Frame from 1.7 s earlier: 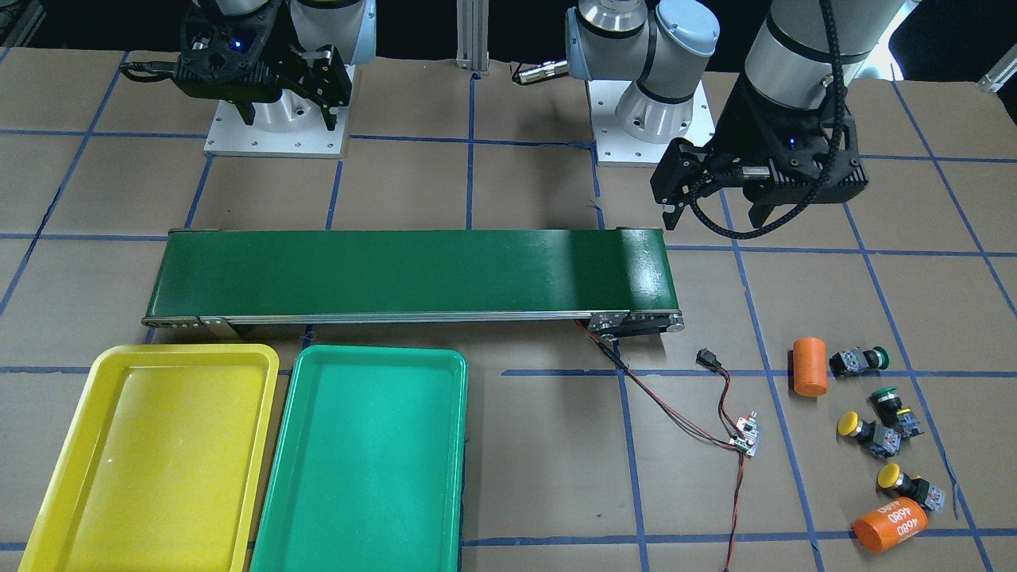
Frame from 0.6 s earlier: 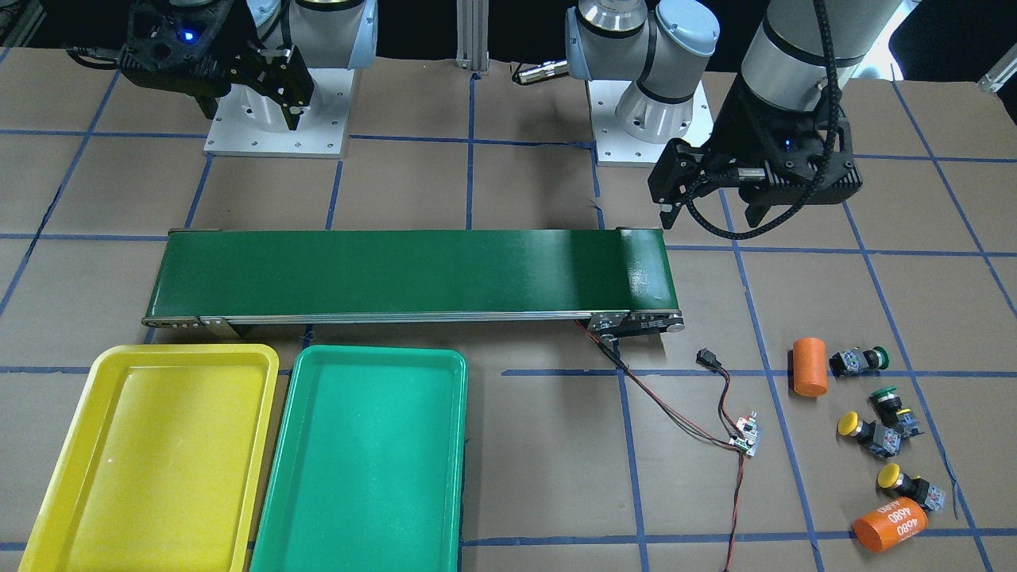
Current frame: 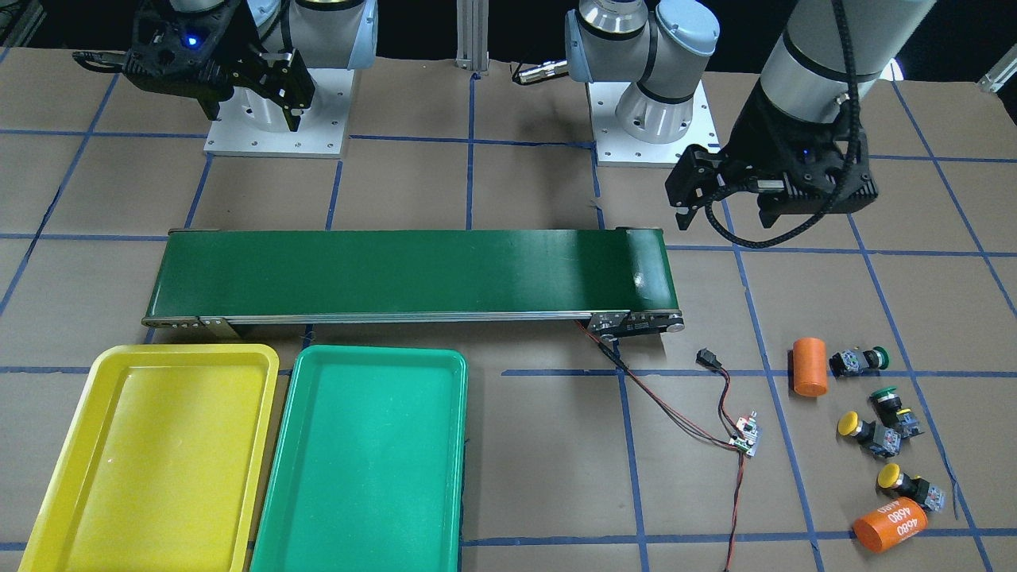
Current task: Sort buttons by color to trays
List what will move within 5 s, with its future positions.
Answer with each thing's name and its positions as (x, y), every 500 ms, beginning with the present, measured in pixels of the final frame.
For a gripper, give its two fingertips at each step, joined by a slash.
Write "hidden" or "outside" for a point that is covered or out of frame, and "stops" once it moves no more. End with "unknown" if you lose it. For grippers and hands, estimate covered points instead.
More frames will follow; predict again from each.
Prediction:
plain orange cylinder: (809, 367) (809, 367) (809, 367) (809, 367) (806, 368) (775, 351) (691, 289) (637, 266) (611, 265) (601, 264) (591, 262)
robot's left gripper: (762, 223)/(686, 225) (838, 250)/(770, 248) (852, 321)/(794, 308) (847, 362)/(793, 345) (823, 376)/(774, 358) (791, 364)/(763, 350) (703, 299)/(680, 278) (639, 272)/(624, 248) (647, 282)/(618, 245) (769, 304)/(717, 265) (855, 331)/(804, 293)
robot's right gripper: (294, 128)/(220, 117) (294, 123)/(220, 112) (287, 124)/(213, 111) (285, 124)/(211, 111) (285, 124)/(211, 110) (283, 120)/(209, 106) (283, 121)/(209, 106) (278, 124)/(205, 108) (277, 129)/(204, 113) (276, 134)/(202, 118) (267, 139)/(195, 120)

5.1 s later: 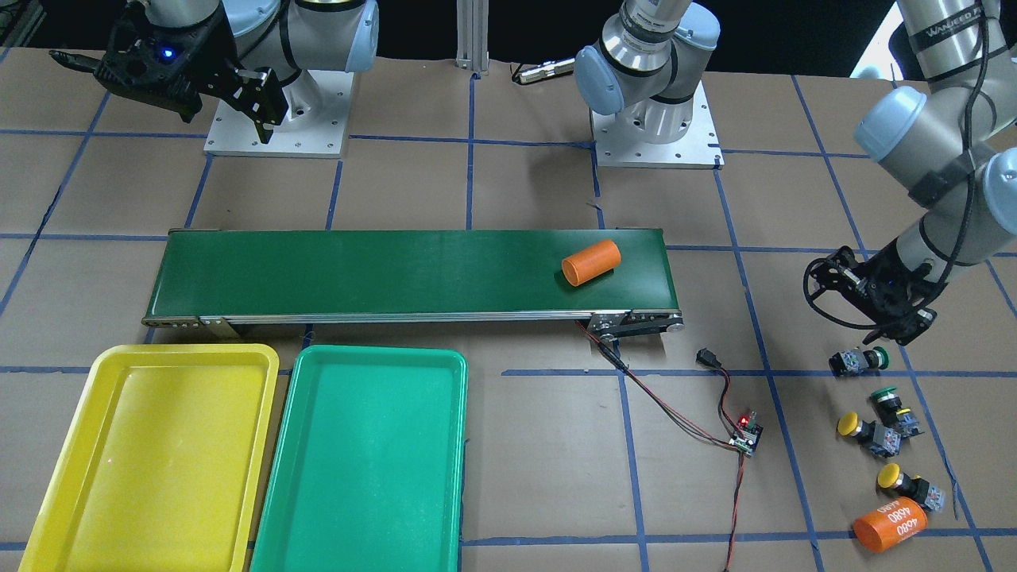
plain orange cylinder: (590, 262) (579, 261) (569, 261) (558, 262) (547, 262) (537, 262) (525, 262) (513, 262) (503, 262) (492, 262) (481, 262)
green push button: (860, 362) (860, 362) (844, 352) (827, 340) (772, 316) (687, 286) (648, 283) (609, 279) (594, 277) (584, 277) (573, 276)
robot's left gripper: (860, 338)/(811, 299) (865, 373)/(826, 330) (857, 384)/(822, 341) (843, 366)/(826, 346) (765, 335)/(747, 315) (651, 292)/(635, 273) (616, 284)/(598, 262) (709, 314)/(660, 274) (872, 423)/(806, 380) (913, 519)/(849, 476) (917, 534)/(856, 492)
robot's right gripper: (265, 140)/(194, 120) (259, 142)/(190, 120) (270, 139)/(202, 119) (299, 131)/(232, 122) (300, 125)/(230, 121) (300, 126)/(230, 121) (302, 126)/(233, 121) (304, 129)/(236, 124) (295, 131)/(226, 124) (289, 136)/(220, 127) (289, 140)/(221, 130)

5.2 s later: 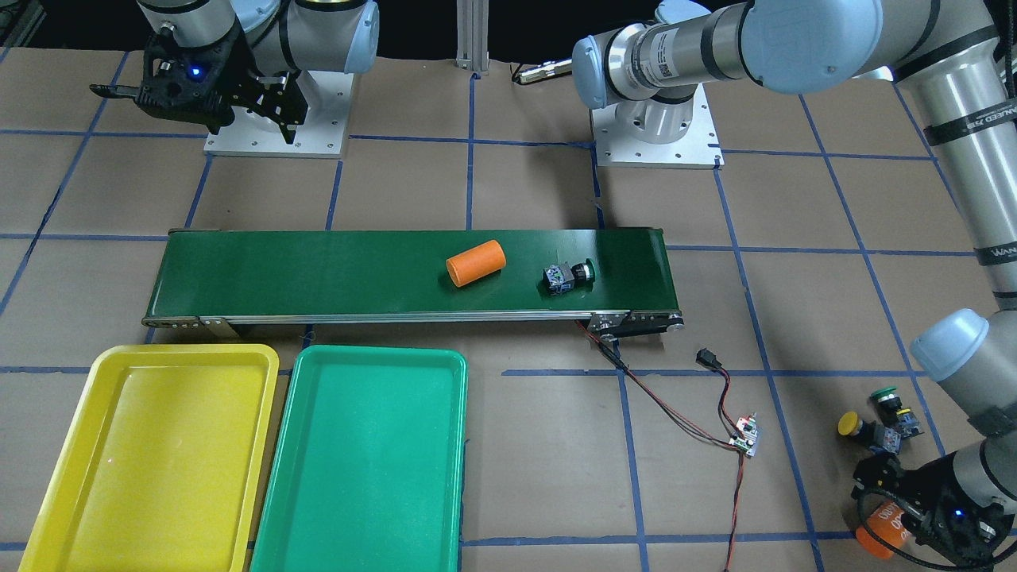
plain orange cylinder: (475, 262) (464, 263) (452, 264) (441, 264) (429, 264) (418, 265) (407, 265) (396, 265) (384, 265) (372, 265) (361, 266)
orange cylinder with white lettering: (890, 524) (871, 512) (804, 436) (707, 321) (666, 299) (628, 280) (589, 260) (574, 256) (563, 256) (552, 257) (542, 258)
green push button: (567, 276) (557, 276) (546, 276) (534, 276) (523, 276) (512, 276) (501, 276) (490, 276) (478, 277) (467, 278) (456, 278)
robot's left gripper: (914, 537)/(855, 495) (880, 525)/(849, 502) (813, 452)/(786, 428) (714, 331)/(694, 304) (631, 295)/(615, 271) (616, 278)/(596, 251) (697, 301)/(654, 259) (883, 399)/(823, 358) (956, 482)/(891, 458) (957, 510)/(897, 505) (956, 512)/(901, 514)
robot's right gripper: (289, 140)/(221, 131) (288, 142)/(220, 131) (285, 147)/(218, 135) (282, 158)/(213, 146) (282, 160)/(214, 148) (292, 161)/(223, 154) (296, 169)/(226, 164) (296, 176)/(228, 170) (297, 177)/(229, 171) (298, 180)/(231, 174) (287, 187)/(219, 179)

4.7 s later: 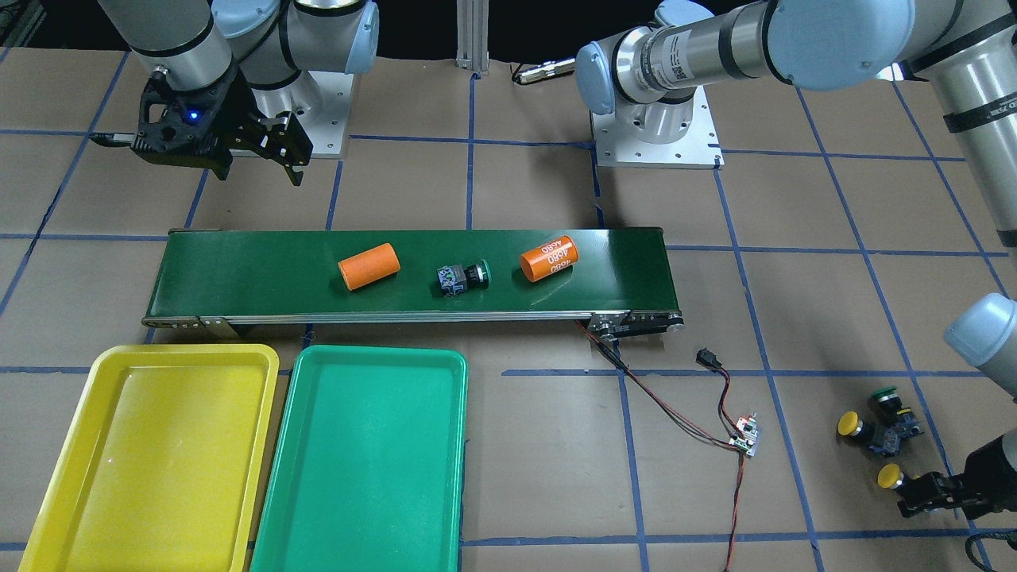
plain orange cylinder: (367, 265) (357, 266) (347, 267) (336, 267) (325, 267) (314, 267) (303, 267) (293, 267) (284, 268) (275, 268) (263, 269)
orange cylinder with white lettering: (548, 257) (539, 258) (529, 259) (519, 259) (508, 259) (498, 259) (487, 259) (477, 260) (468, 262) (459, 263) (450, 265)
green push button: (462, 278) (453, 278) (443, 278) (431, 278) (420, 278) (409, 278) (398, 278) (388, 278) (379, 278) (370, 278) (360, 278)
yellow push button: (909, 486) (909, 486) (904, 485) (880, 476) (828, 448) (776, 420) (670, 329) (617, 287) (598, 279) (579, 271) (566, 268)
robot's left gripper: (961, 514)/(903, 512) (952, 510)/(899, 513) (929, 498)/(879, 502) (910, 498)/(876, 501) (894, 497)/(867, 500) (820, 452)/(794, 459) (685, 338)/(657, 342) (621, 279)/(593, 277) (616, 282)/(580, 282) (696, 305)/(639, 307) (862, 376)/(807, 381)
robot's right gripper: (296, 182)/(229, 176) (284, 192)/(215, 183) (280, 195)/(211, 186) (280, 194)/(211, 185) (272, 193)/(202, 180) (265, 214)/(213, 180) (266, 228)/(222, 188) (269, 265)/(238, 218) (302, 291)/(276, 241) (339, 302)/(315, 252) (348, 317)/(326, 271)

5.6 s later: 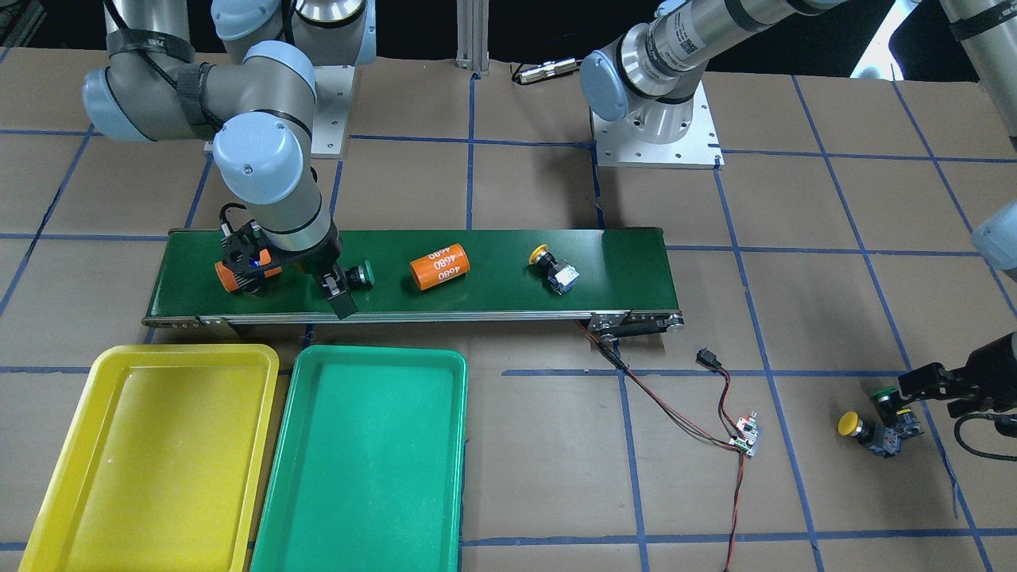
plain orange cylinder: (245, 270) (233, 271) (222, 272) (213, 272) hidden hidden (175, 278) (163, 277) (143, 280) (122, 299) (100, 318)
orange cylinder with white lettering: (439, 267) (428, 267) (418, 267) (407, 267) (396, 267) (384, 267) (374, 267) (363, 267) (353, 267) (342, 268) (331, 268)
green push button: (346, 278) (335, 279) (323, 280) (312, 291) (299, 336) (286, 382) (306, 430) (318, 448) stops
yellow push button: (553, 268) (543, 268) (534, 268) (523, 268) (512, 268) (501, 268) (490, 268) (479, 268) (469, 269) (457, 269) (446, 270)
green push button: (895, 411) (895, 411) (898, 408) (875, 387) (755, 340) (635, 292) (595, 279) (582, 277) (571, 276) (559, 276) (548, 276)
robot's left gripper: (947, 413)/(893, 404) (925, 420)/(875, 410) (898, 418)/(874, 413) (898, 384)/(878, 381) (747, 317)/(726, 316) (624, 280)/(605, 279) (600, 272)/(576, 270) (647, 285)/(591, 281) (835, 377)/(775, 376) (915, 439)/(864, 446) (893, 443)/(847, 453)
robot's right gripper: (346, 309)/(324, 263) (341, 305)/(319, 258) (332, 300)/(311, 253) (321, 291)/(308, 263) (304, 303)/(292, 281) (295, 381)/(280, 359) (302, 438)/(287, 415) (301, 440)/(267, 390) (275, 345)/(237, 293) (272, 305)/(234, 253) (278, 300)/(239, 250)

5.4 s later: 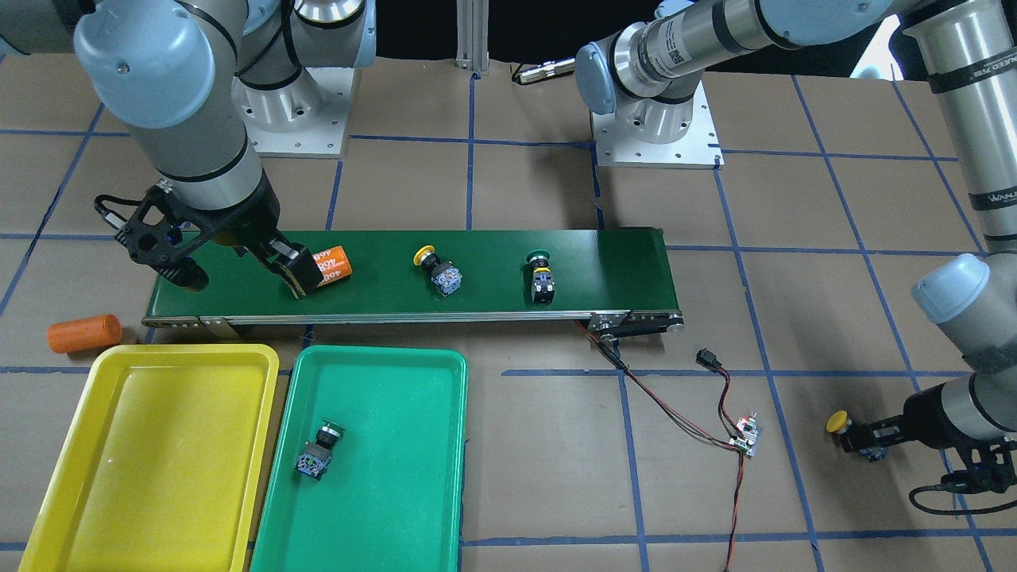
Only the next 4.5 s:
orange cylinder with white lettering: (323, 268) (312, 268) (301, 268) (289, 269) (277, 269) (265, 270) (251, 270) (237, 270) (228, 270) (218, 270)
yellow push button: (437, 270) (426, 270) (415, 270) (404, 270) (393, 270) (383, 270) (372, 271) (361, 272) (349, 272) (338, 273)
green push button: (540, 276) (529, 276) (518, 276) (508, 276) (497, 276) (486, 276) (475, 276) (464, 276) (454, 276) (444, 276)
yellow push button: (858, 435) (790, 377) (721, 319) (668, 288) (629, 282) (591, 276) (579, 275) (568, 273) (558, 273) (549, 273)
robot's left gripper: (879, 439)/(841, 447) (865, 422)/(845, 427) (765, 344)/(740, 346) (632, 281)/(609, 279) (602, 282)/(578, 279) (610, 280)/(578, 276) (642, 273)/(580, 266) (688, 261)/(615, 253) (758, 253)/(683, 253) (744, 246)/(667, 246)
robot's right gripper: (302, 292)/(248, 253) (316, 282)/(247, 263) (327, 278)/(255, 273) (342, 280)/(272, 284) (343, 282)/(273, 286) (343, 282)/(273, 286) (347, 279)/(279, 283) (360, 278)/(298, 284) (371, 268)/(312, 283) (377, 257)/(323, 272)

